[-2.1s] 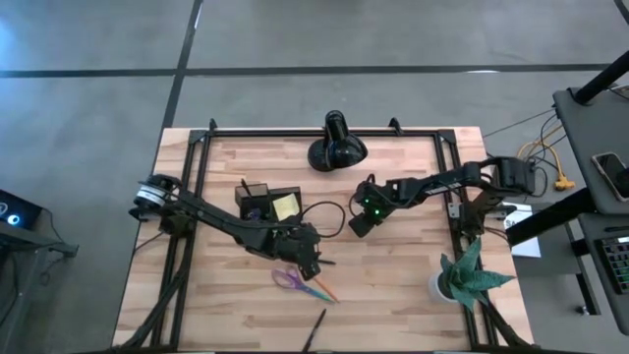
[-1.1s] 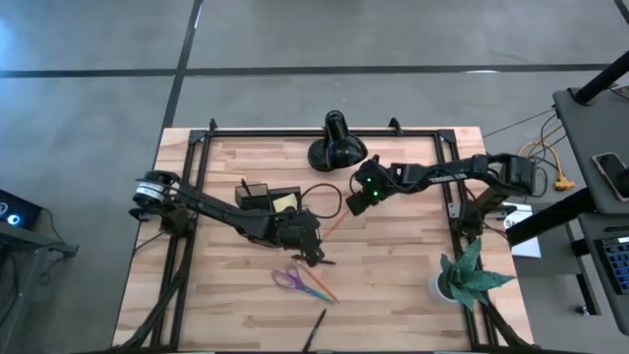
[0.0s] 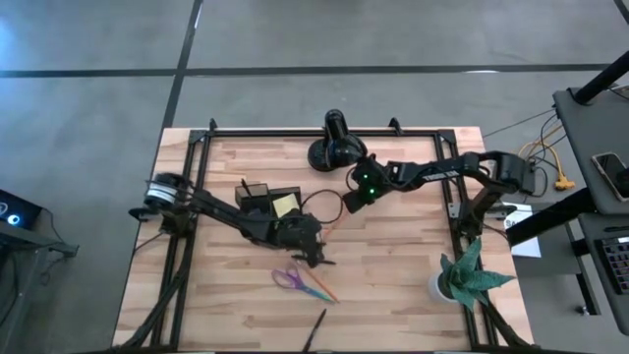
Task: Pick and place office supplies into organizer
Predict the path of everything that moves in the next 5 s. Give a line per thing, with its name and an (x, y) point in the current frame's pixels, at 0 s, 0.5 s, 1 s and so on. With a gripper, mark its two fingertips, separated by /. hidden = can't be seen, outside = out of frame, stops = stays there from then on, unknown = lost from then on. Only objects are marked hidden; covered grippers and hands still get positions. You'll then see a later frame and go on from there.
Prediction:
orange pencil: (335, 224) (336, 224) (337, 224) (339, 223) (349, 221) stops
robot's left gripper: (317, 230)/(324, 241) (318, 230)/(325, 241) (318, 230)/(325, 241) (320, 230)/(327, 241) (322, 229)/(329, 240) (331, 224)/(338, 236) (332, 227)/(338, 239) (333, 228)/(337, 238) (333, 227)/(336, 234) stops
robot's right gripper: (347, 204)/(347, 204) (349, 203)/(349, 203) (353, 202)/(354, 202) (352, 201)/(352, 201) (352, 203)/(352, 203) (367, 203)/(367, 203) (368, 206)/(368, 206) (375, 205)/(375, 205) stops

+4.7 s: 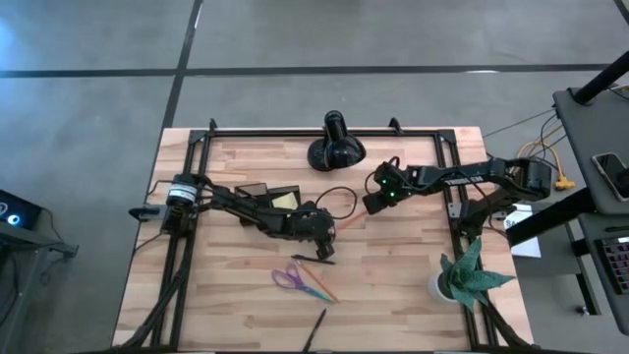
orange pencil: (349, 221) (352, 223) (358, 228) stops
robot's left gripper: (330, 225)/(334, 232) (331, 225)/(334, 232) (332, 225)/(335, 232) (340, 232)/(343, 239) (341, 234)/(344, 241) (344, 239)/(348, 245) stops

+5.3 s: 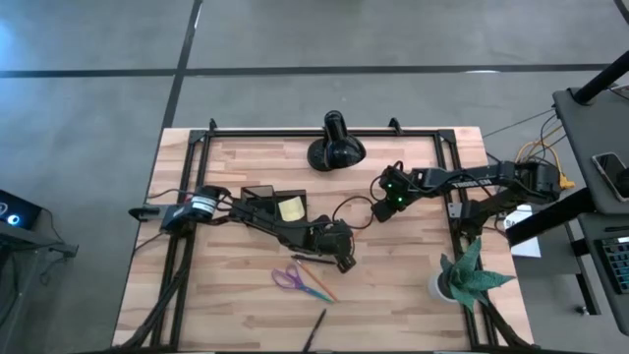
orange pencil: (362, 229) (363, 227) (363, 227) (362, 227) (361, 224) (360, 216) (358, 207) stops
robot's left gripper: (346, 237)/(350, 244) (348, 236)/(352, 243) (348, 236)/(353, 243) (348, 236)/(353, 243) (349, 237)/(353, 243) (344, 231)/(348, 238) (346, 219)/(350, 226) (339, 209)/(343, 217) (321, 198)/(326, 205) (318, 197)/(322, 204) (317, 192)/(321, 199)

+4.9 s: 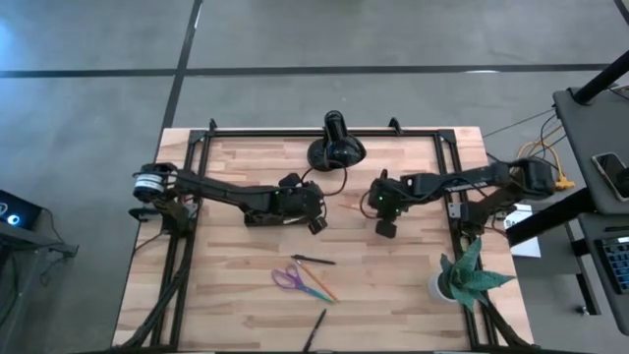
orange pencil: (358, 209) (361, 212) (339, 219) (324, 212) (309, 205) (291, 197) (277, 190) (279, 184) (283, 179) (293, 180) (297, 196)
robot's left gripper: (317, 194)/(322, 201) (316, 190)/(321, 197) (299, 179)/(304, 186) (269, 178)/(276, 183) (250, 201)/(256, 206) (236, 248)/(242, 254) (220, 280)/(225, 287) (212, 290)/(217, 296) (211, 284)/(216, 291) stops
robot's right gripper: (377, 217)/(377, 216) (379, 221)/(379, 221) (361, 229)/(361, 229) (347, 233)/(347, 232) (337, 211)/(337, 211) (319, 187)/(319, 187) (298, 180)/(298, 180) (300, 168)/(299, 168) (296, 171)/(296, 171) (296, 169)/(296, 169) (293, 178)/(293, 178)

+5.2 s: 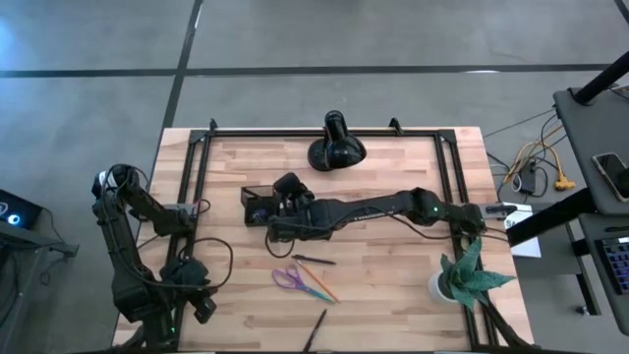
orange pencil: (299, 203) (323, 211) (351, 201) (369, 203) (373, 205) (374, 205) (375, 206) (354, 201) (333, 196) (317, 193) (305, 189)
black desk lamp: (336, 145) (336, 145) (337, 145) (348, 148) (361, 149) (374, 148) (387, 148) stops
robot's left gripper: (210, 282)/(216, 289) (210, 278)/(215, 285) (210, 275)/(216, 281) (214, 273)/(220, 278) (213, 266)/(219, 272) stops
robot's right gripper: (295, 180)/(295, 180) (316, 184)/(316, 184) (329, 181)/(332, 178) (364, 202)/(372, 196) (359, 200)/(368, 197) (367, 205)/(376, 201) (370, 218)/(379, 215) (376, 217)/(376, 217) (354, 220)/(354, 220) (347, 191)/(347, 190) (327, 190)/(327, 190)

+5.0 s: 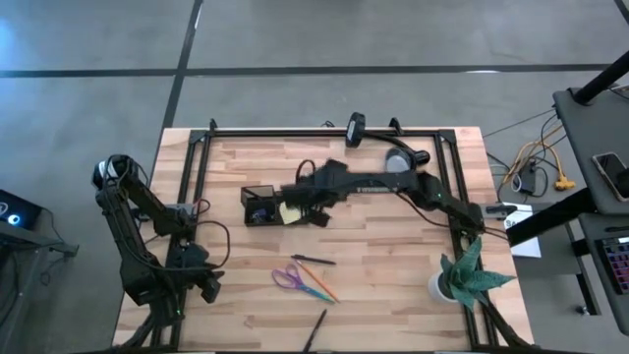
orange pencil: (305, 189) (303, 194) (303, 194) (303, 195) (301, 186) (298, 168) (293, 181) (292, 181) (291, 177) (286, 178) (277, 186)
robot's right gripper: (327, 190)/(327, 190) (327, 214)/(331, 206) (323, 219)/(328, 210) (330, 213)/(330, 213) (328, 205)/(329, 205) (328, 175)/(328, 174) (323, 167)/(323, 167) (306, 166)/(306, 166) (303, 163)/(303, 162) (298, 164)/(298, 163) (292, 167)/(291, 166)

